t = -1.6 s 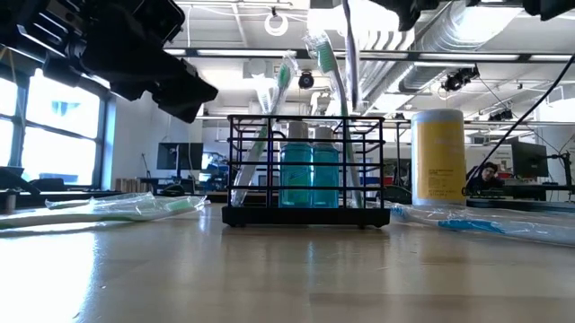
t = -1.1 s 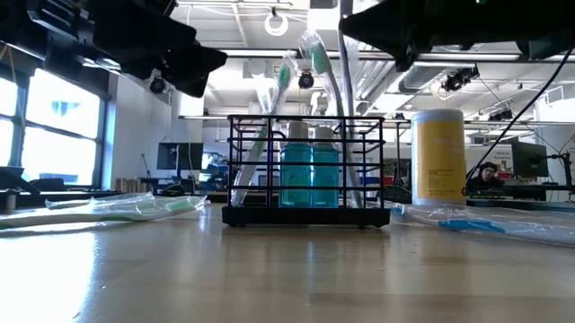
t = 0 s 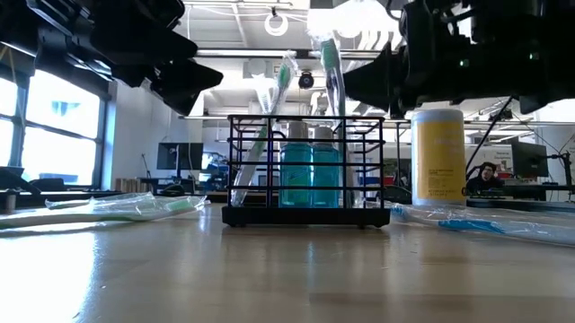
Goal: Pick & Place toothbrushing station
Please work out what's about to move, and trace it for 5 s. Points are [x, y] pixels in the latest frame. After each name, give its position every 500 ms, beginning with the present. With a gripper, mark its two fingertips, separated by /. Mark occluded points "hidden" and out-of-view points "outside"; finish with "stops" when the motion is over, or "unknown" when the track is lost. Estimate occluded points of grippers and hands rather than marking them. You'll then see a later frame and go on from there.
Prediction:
wrapped purple toothbrush: [345, 115] [346, 121] [346, 125] [352, 124] [360, 122] stops
robot's left gripper: [221, 79]/[197, 54] [227, 67]/[203, 44] [227, 70]/[202, 46] [226, 72]/[202, 48] [221, 87]/[196, 65] [220, 88]/[195, 65] [225, 101]/[208, 79] [233, 112]/[228, 99] [232, 118]/[233, 109] [204, 149]/[210, 147] [173, 175]/[186, 172]
robot's right gripper: [328, 85]/[329, 85] [326, 96]/[326, 97] [332, 99]/[334, 102] [341, 86]/[347, 92] [347, 61]/[352, 68] [358, 25]/[361, 35] outside outside outside [380, 23]/[387, 18] [370, 51]/[378, 45]

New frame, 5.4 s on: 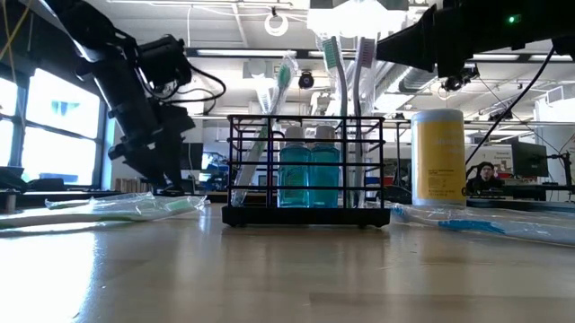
wrapped green and white toothbrush: [142, 201] [142, 201] [133, 199] [123, 196] [156, 118] [185, 7] [229, 7] [243, 57] [254, 102] [254, 120] [252, 114]
robot's left gripper: [167, 184]/[180, 182] [164, 207]/[177, 207] [161, 210]/[171, 212] [159, 209]/[159, 209] [194, 101]/[194, 101] outside outside [249, 24]/[249, 24] [259, 56]/[259, 56] [261, 81]/[261, 81] [255, 72]/[255, 72]
robot's right gripper: [369, 50]/[378, 45] [369, 64]/[375, 63] [381, 58]/[384, 65] [404, 32]/[401, 42] [418, 14]/[418, 22] [418, 11]/[418, 18] outside/[417, 11] outside/[414, 11] [412, 1]/[409, 13] stops

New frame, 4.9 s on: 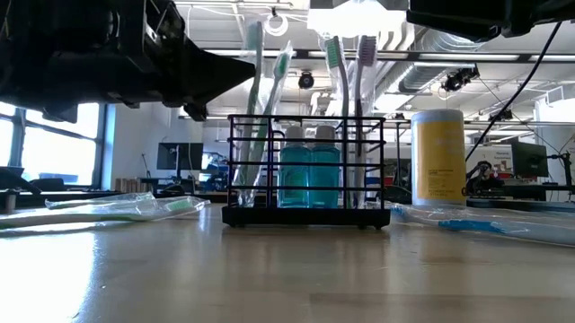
wrapped green and white toothbrush: [252, 110] [251, 127] stops
wrapped green and white toothbrush: [97, 214] [97, 214] [97, 214] [97, 214] [97, 214] [97, 214] [97, 214] [97, 214] [99, 213] [90, 198] [106, 154]
robot's left gripper: [255, 71]/[255, 71] [257, 92]/[257, 92] [257, 97]/[257, 97] [258, 104]/[256, 97] [249, 90]/[246, 83] [203, 80]/[194, 74] [146, 135]/[148, 129] [144, 199]/[152, 199] [139, 226]/[143, 229] [131, 225]/[131, 225] [134, 137]/[134, 137]
robot's right gripper: [412, 4]/[409, 16] [411, 4]/[409, 16] [411, 4]/[409, 16] [411, 5]/[409, 16] [411, 6]/[409, 16] [411, 7]/[409, 16] [413, 15]/[409, 23] [414, 10]/[408, 19] [414, 11]/[409, 20] [414, 11]/[408, 20] [414, 17]/[409, 24]

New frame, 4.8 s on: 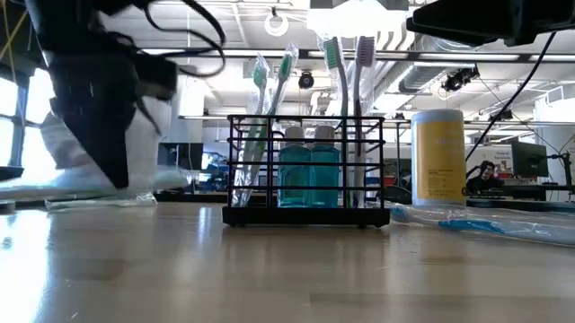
wrapped green and white toothbrush: [79, 185] [146, 108] [212, 31] [280, 0] [332, 5] [341, 8] [344, 9] [363, 6] [385, 2] [382, 27] [368, 79]
robot's left gripper: [125, 186]/[125, 186] outside outside outside outside outside outside outside outside outside [277, 15]/[284, 22]
robot's right gripper: [414, 17]/[409, 24] outside outside outside outside outside outside outside outside outside [352, 24]/[352, 25]

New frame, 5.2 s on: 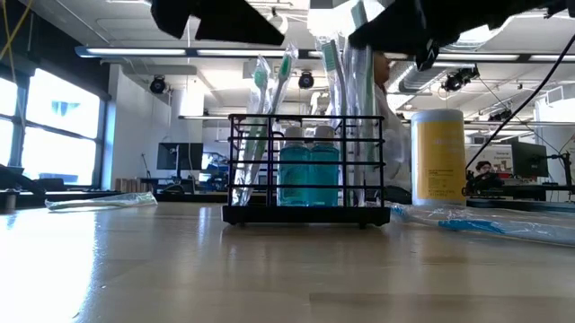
wrapped green and white toothbrush: [362, 100] [358, 118] [359, 118] [358, 117] [358, 117] [358, 117] [358, 117] [358, 116] [363, 110] [365, 113] [361, 115]
wrapped orange toothbrush: [429, 207] [429, 207] [429, 207] [429, 207] [429, 207] [429, 207] [429, 207] [423, 207] [417, 206] [421, 185] [415, 133]
robot's left gripper: [277, 29]/[283, 35] [260, 48]/[266, 48] [254, 67]/[254, 69] [253, 69]/[253, 71] [248, 78]/[246, 80] [245, 83]/[238, 86] [238, 90]/[231, 96] [239, 116]/[230, 119] [237, 112]/[231, 108] [240, 89]/[232, 79] [254, 47]/[250, 35]
robot's right gripper: [350, 41]/[350, 42] [342, 69]/[342, 70] [343, 73]/[345, 78] [353, 47]/[353, 62] [423, 10]/[411, 28] [430, 144]/[432, 143] [403, 189]/[405, 184] [402, 225]/[403, 215] [407, 225]/[407, 224] [417, 180]/[417, 180] [414, 137]/[414, 136]

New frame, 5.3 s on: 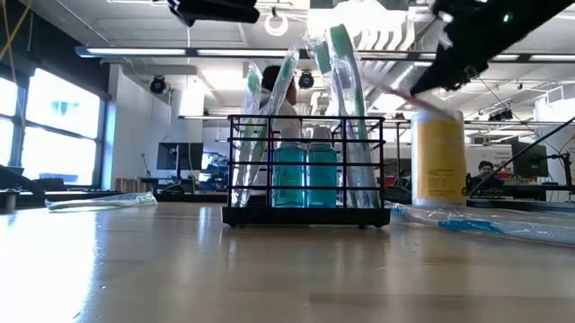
wrapped orange toothbrush: [409, 98] hidden hidden [359, 0] [351, 0] [346, 0] hidden hidden [271, 0] [261, 27] [259, 64]
robot's left gripper: [258, 16]/[255, 3] outside outside outside outside outside outside outside outside outside [269, 20]/[269, 19]
robot's right gripper: [411, 94]/[412, 94] outside outside outside outside outside outside outside outside outside outside

